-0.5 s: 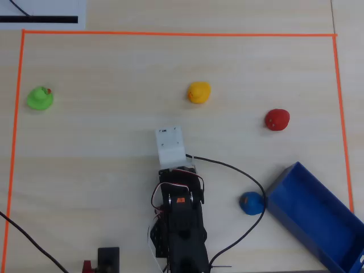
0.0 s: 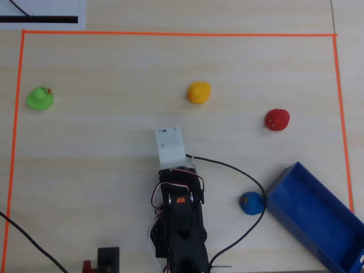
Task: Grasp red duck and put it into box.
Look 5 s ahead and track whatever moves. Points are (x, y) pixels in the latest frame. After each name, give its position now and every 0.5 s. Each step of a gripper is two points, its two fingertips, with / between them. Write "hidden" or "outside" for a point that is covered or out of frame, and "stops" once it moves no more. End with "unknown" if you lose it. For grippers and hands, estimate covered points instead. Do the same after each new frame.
gripper: (177, 169)/(171, 170) (177, 169)/(171, 170) (177, 169)/(171, 170) (177, 169)/(171, 170) (177, 169)/(171, 170) (177, 169)/(176, 169) (185, 143)/(185, 143) (237, 103)/(237, 103) (302, 107)/(289, 102) (293, 116)/(279, 110) (283, 125)/(269, 119)

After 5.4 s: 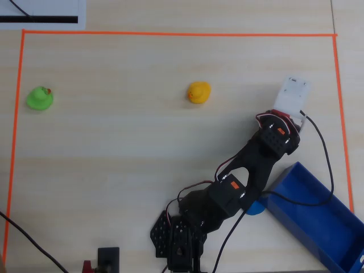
red duck: (277, 119) hidden hidden hidden hidden hidden hidden (314, 206) (316, 198) stops
gripper: (283, 124)/(269, 118) (287, 120)/(279, 117) (286, 120)/(282, 118) (301, 111)/(298, 109) (343, 190)/(340, 186) (337, 220)/(334, 216) (338, 225)/(334, 219) (336, 218)/(329, 207) (236, 139)/(236, 139) (178, 167)/(178, 167) (177, 168)/(177, 168)

